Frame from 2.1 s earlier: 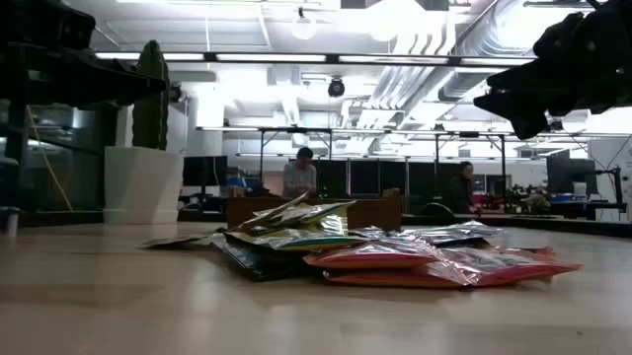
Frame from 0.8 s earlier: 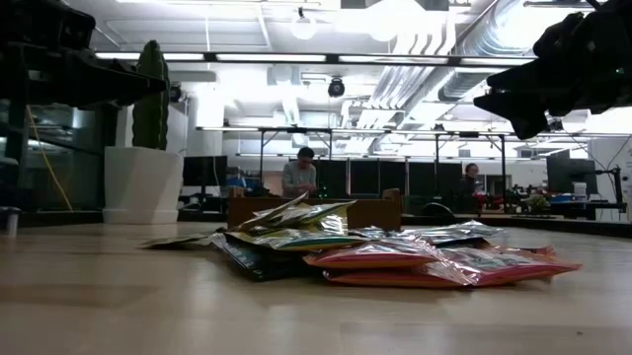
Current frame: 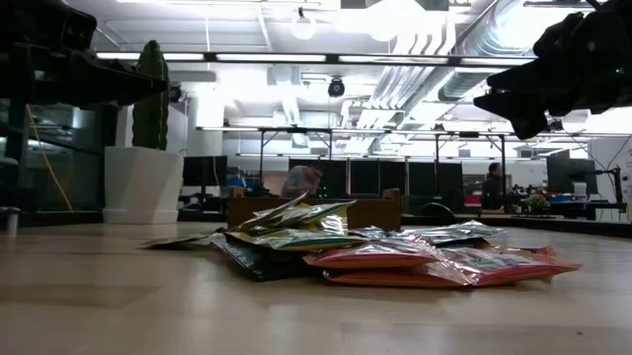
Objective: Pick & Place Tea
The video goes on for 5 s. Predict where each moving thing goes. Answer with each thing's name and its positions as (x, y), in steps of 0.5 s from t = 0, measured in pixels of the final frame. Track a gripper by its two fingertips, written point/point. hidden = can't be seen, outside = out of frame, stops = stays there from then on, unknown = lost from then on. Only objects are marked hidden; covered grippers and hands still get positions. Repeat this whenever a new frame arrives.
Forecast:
robot's left gripper: (166, 90)/(149, 89) (170, 94)/(158, 91) (174, 99)/(168, 96) (174, 102)/(170, 97) (174, 101)/(170, 94) (174, 101)/(170, 93) (174, 102)/(169, 93) stops
robot's right gripper: (486, 86)/(474, 104) (486, 86)/(474, 104) (486, 86)/(474, 104) (490, 70)/(475, 93) (482, 17)/(468, 44) outside (413, 1)/(410, 37) (366, 92)/(381, 132) (312, 92)/(334, 137) (286, 140)/(319, 178) (287, 149)/(321, 185)

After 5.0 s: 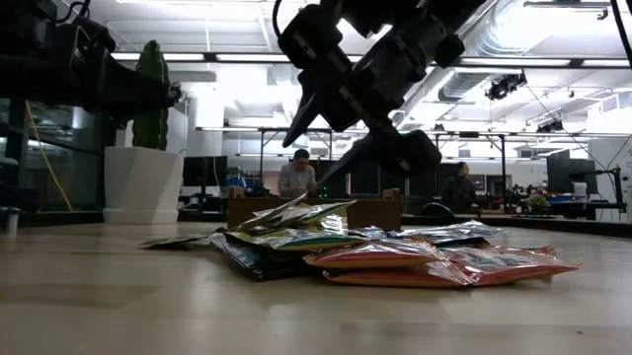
yellow-green foil tea packet: (271, 213) (271, 206) (274, 209) (279, 219) stops
green foil tea packet: (298, 240) (297, 239) (294, 241) (291, 244) (290, 245) (290, 245) (290, 245) (286, 245) stops
green foil tea packet: (239, 233) (237, 223) (223, 225) (204, 240) (202, 241) (202, 241) (202, 241) (202, 244) (205, 245) (207, 245) (202, 245)
olive-yellow tea packet: (181, 242) (180, 236) (171, 235) (159, 241) (158, 242) (158, 242) (158, 242) (160, 242) hidden hidden hidden
robot's left gripper: (173, 106)/(167, 94) (173, 106)/(167, 94) (173, 106)/(167, 94) (168, 110)/(157, 96) (145, 127)/(122, 101) (144, 141)/(112, 128) (183, 167)/(146, 164) (218, 233)/(184, 239) (206, 249)/(178, 257) stops
robot's right gripper: (287, 149)/(321, 185) (287, 159)/(322, 193) (279, 176)/(317, 211) (276, 172)/(313, 208) (276, 175)/(311, 209) (265, 160)/(292, 196) (252, 135)/(275, 177) (282, 149)/(310, 196) (248, 107)/(275, 163) (241, 132)/(270, 178) (232, 172)/(263, 218)

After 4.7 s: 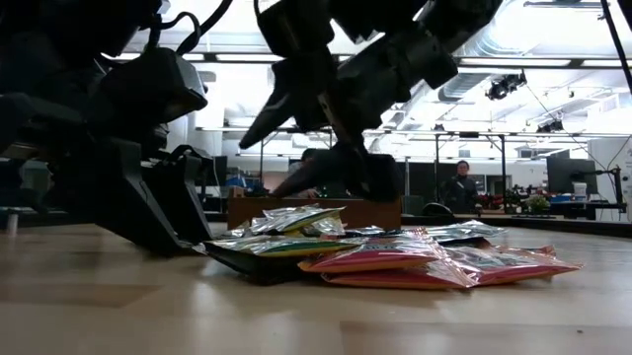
yellow-green lemon tea packet: (298, 219) (295, 222) (292, 225) (289, 228) (287, 227) (285, 226) (284, 226) (284, 225) (285, 226) (287, 228) (290, 226)
yellow-green foil tea packet: (281, 219) (279, 220) (277, 221) (275, 222) (275, 220) (275, 219) (275, 220) (275, 221) (275, 223) (278, 229) (282, 232)
green foil tea packet: (283, 246) (283, 247) (282, 248) (281, 248) (279, 248) (277, 247) (277, 246) (279, 245) (277, 247) (268, 251) (263, 256)
green foil tea packet: (208, 245) (198, 246) (188, 247) (178, 248) (172, 248) (169, 247) (181, 245) (188, 244) (193, 243) stops
robot's left gripper: (207, 249)/(178, 258) (208, 248)/(180, 257) (218, 238)/(190, 244) (212, 236)/(176, 239) (197, 205)/(155, 198) (167, 244)/(130, 250) (177, 246)/(147, 257) (180, 245)/(150, 255) (185, 242)/(156, 251) stops
robot's right gripper: (242, 149)/(273, 194) (228, 189)/(260, 235) (225, 199)/(255, 242) (223, 181)/(248, 227) (223, 101)/(231, 154) (224, 145)/(231, 170) (256, 196)/(254, 196) (254, 198)/(247, 180) (249, 217)/(245, 200) (240, 221)/(237, 201) (243, 222)/(244, 202)

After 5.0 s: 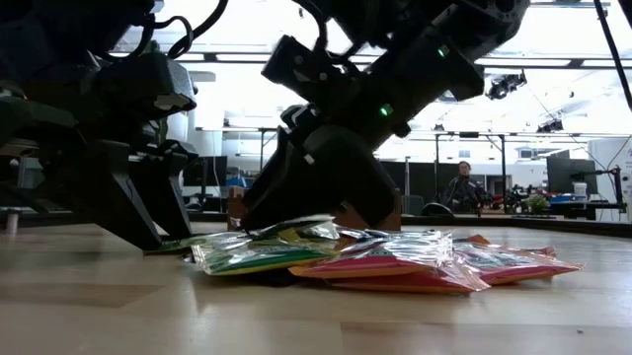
yellow-green lemon tea packet: (290, 226) (298, 223) (307, 226) (309, 227) (309, 232) (305, 227) (297, 200) (292, 181) (292, 176) (286, 168) (281, 156)
yellow-green foil tea packet: (282, 232) (286, 230) (290, 227) (290, 227) (290, 227) (291, 227) stops
green foil tea packet: (263, 256) (263, 254) (263, 253) (263, 253) (264, 255) (261, 255) (253, 258) stops
robot's left gripper: (184, 242)/(155, 251) (186, 237)/(154, 240) (193, 232)/(166, 236) (245, 174)/(227, 165) (263, 182)/(254, 172) (262, 184)/(252, 175) (262, 183)/(253, 175) (264, 180)/(255, 170) (288, 160)/(283, 145) (287, 148)/(287, 148) (294, 154)/(294, 154)
robot's right gripper: (243, 222)/(244, 202) (255, 174)/(269, 174) (289, 207)/(305, 212) (312, 178)/(322, 190) (329, 215)/(336, 224) (328, 215)/(332, 222) (321, 200)/(321, 200) (311, 143)/(311, 143) (307, 140)/(307, 140) (306, 140)/(306, 140) (354, 84)/(356, 86)

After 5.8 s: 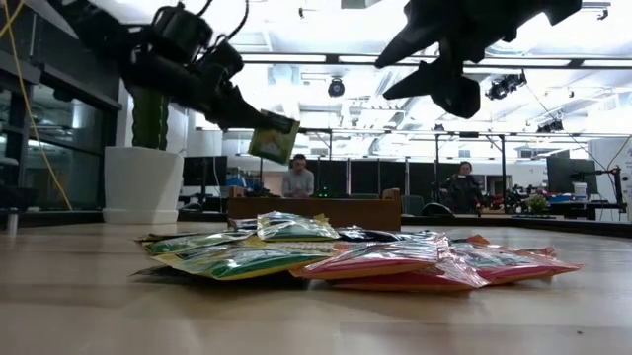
yellow-green lemon tea packet: (274, 137) (264, 139) (268, 166) (266, 179) (265, 196) stops
robot's left gripper: (272, 123)/(272, 123) (261, 130)/(261, 130) (267, 156)/(267, 156) (264, 167)/(264, 167) (263, 168)/(264, 165) (279, 145)/(278, 137) (269, 141)/(258, 129) (252, 159)/(238, 144) (244, 172)/(229, 157) (245, 175)/(232, 161) (248, 208)/(238, 194)
robot's right gripper: (375, 68)/(383, 96) (370, 67)/(379, 94) (366, 61)/(375, 88) (366, 61)/(375, 88) (366, 61)/(375, 88) (366, 62)/(374, 89) (341, 88)/(351, 115) (312, 128)/(313, 130) (304, 190)/(304, 190) (310, 217)/(310, 217) (311, 219)/(311, 219)

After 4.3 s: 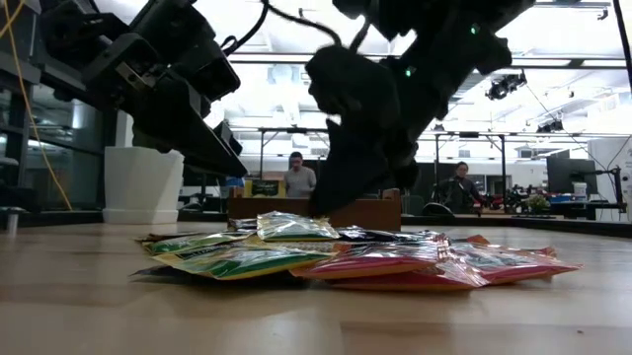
yellow-green foil tea packet: (296, 227) (296, 227) (285, 227) (282, 227) (282, 226) (282, 227) (279, 227) (278, 228) (279, 218) (284, 184) (268, 149)
green foil tea packet: (196, 243) (196, 243) (187, 243) (181, 243) (180, 243) (179, 243) (176, 243) (175, 244) (170, 246) stops
robot's left gripper: (242, 173)/(228, 159) (247, 185)/(236, 172) (250, 219)/(241, 205) (247, 229)/(244, 216) (253, 228)/(258, 210) (263, 221)/(270, 203) (266, 233)/(272, 213) (267, 226)/(267, 224) (271, 205)/(271, 204) (276, 168)/(276, 168) (259, 138)/(259, 138)
robot's right gripper: (309, 213)/(309, 213) (309, 217)/(309, 217) (307, 249)/(307, 249) (313, 254)/(313, 254) (314, 255)/(314, 255) (313, 255)/(313, 255) (301, 247)/(301, 247) (301, 247)/(301, 247) (296, 231)/(296, 231) (292, 131)/(292, 131) (300, 111)/(300, 111)

